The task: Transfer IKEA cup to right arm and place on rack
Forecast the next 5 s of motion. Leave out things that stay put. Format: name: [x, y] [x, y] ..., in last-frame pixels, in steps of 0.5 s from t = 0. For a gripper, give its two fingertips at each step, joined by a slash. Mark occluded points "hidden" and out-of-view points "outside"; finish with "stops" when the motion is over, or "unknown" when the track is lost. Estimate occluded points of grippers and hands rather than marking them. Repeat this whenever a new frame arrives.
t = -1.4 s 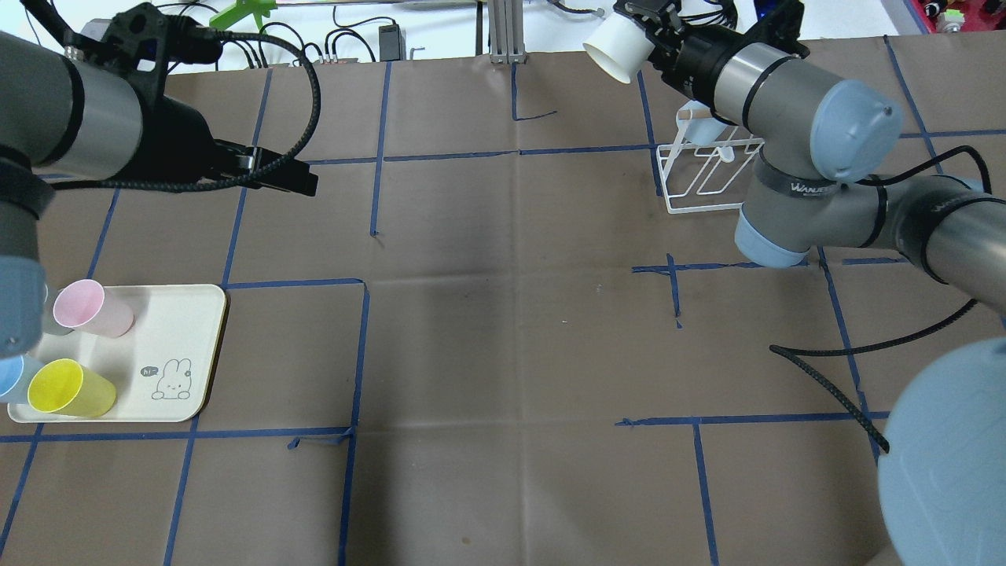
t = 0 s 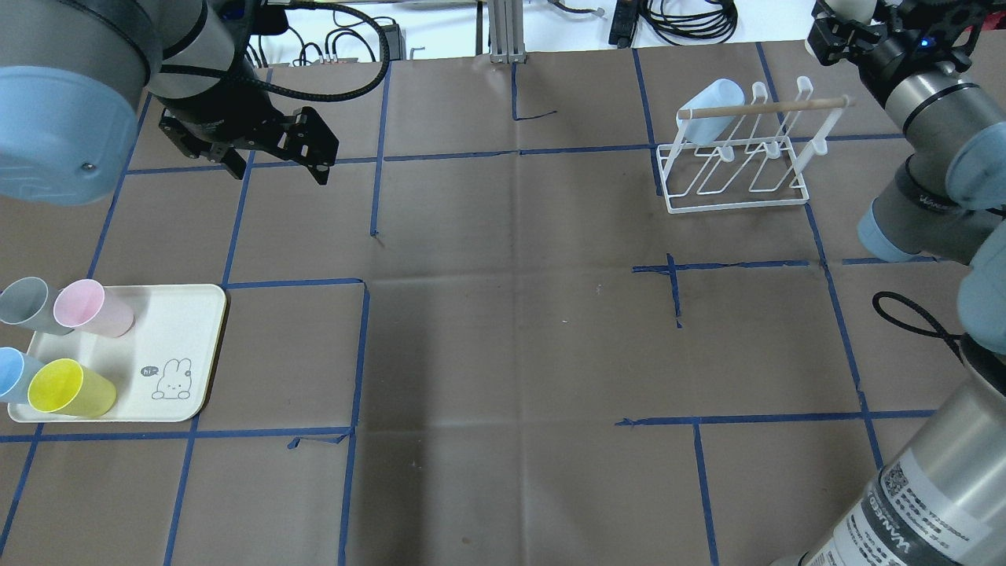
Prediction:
white cup: [849, 5] [841, 17] [830, 31] [819, 45] [799, 102] [792, 111] [791, 105] [788, 104] [789, 105] [792, 107] hidden
robot's right gripper: [820, 5]/outside [813, 20]/[858, 14] [804, 34]/[847, 28] [794, 47]/[835, 42] [789, 55]/[835, 50] [791, 48]/[848, 42] [812, 10]/[874, 3] [807, 11]/[868, 8] [742, 51]/[803, 51] [683, 114]/[750, 121] [675, 158]/[753, 161]

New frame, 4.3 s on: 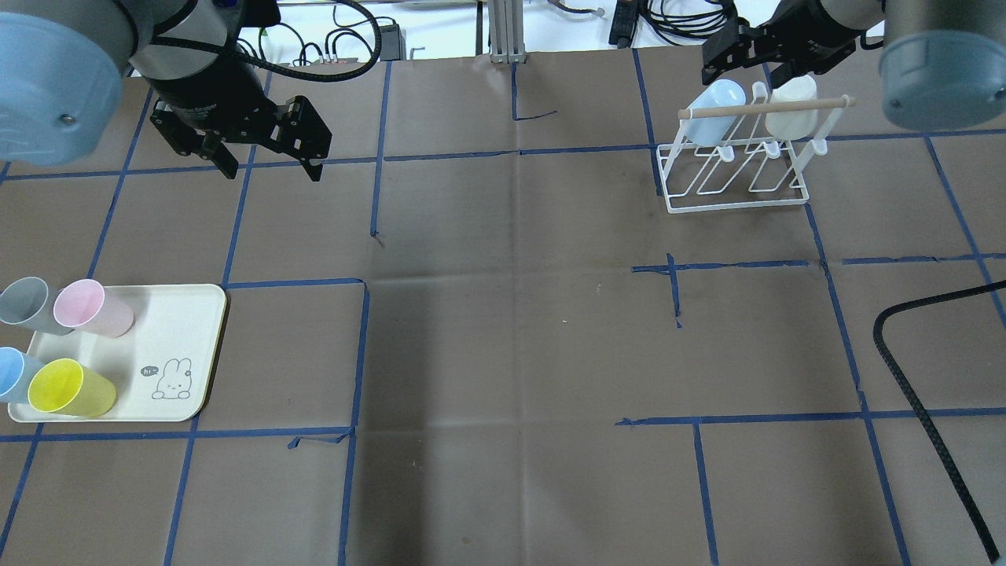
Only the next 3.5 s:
robot's right gripper: [705, 81]/[768, 85] [671, 145]/[744, 151] [675, 175]/[760, 177] [647, 221]/[731, 220] [653, 230]/[738, 228] [661, 241]/[746, 240] [679, 236]/[765, 236] [689, 230]/[776, 230]

